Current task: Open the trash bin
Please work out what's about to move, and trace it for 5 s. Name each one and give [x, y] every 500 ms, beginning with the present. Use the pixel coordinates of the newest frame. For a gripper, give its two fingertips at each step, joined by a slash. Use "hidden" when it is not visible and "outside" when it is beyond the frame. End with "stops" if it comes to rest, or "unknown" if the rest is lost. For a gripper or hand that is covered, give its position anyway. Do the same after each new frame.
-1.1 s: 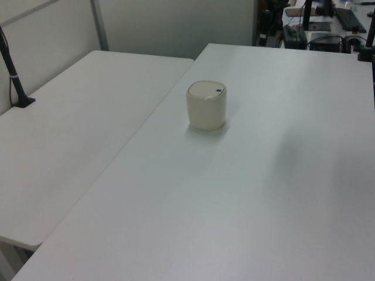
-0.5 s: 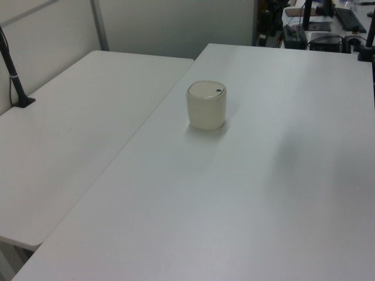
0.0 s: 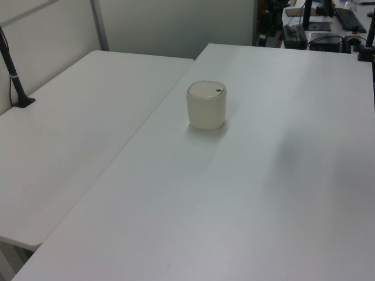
gripper: [271, 37]/[262, 46] [263, 41]/[254, 50] [247, 47]/[237, 51] [223, 56]/[223, 56] [217, 70]/[217, 70] [217, 82]/[216, 82] [217, 89]/[217, 89] [217, 90]/[217, 90] [216, 80]/[216, 80] [228, 52]/[228, 52] [250, 45]/[241, 46]

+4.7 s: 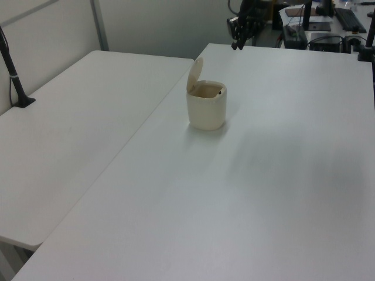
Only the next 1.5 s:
gripper: [240, 48]/[234, 48] [264, 40]/[247, 42] [279, 41]/[263, 49] [279, 37]/[272, 47]

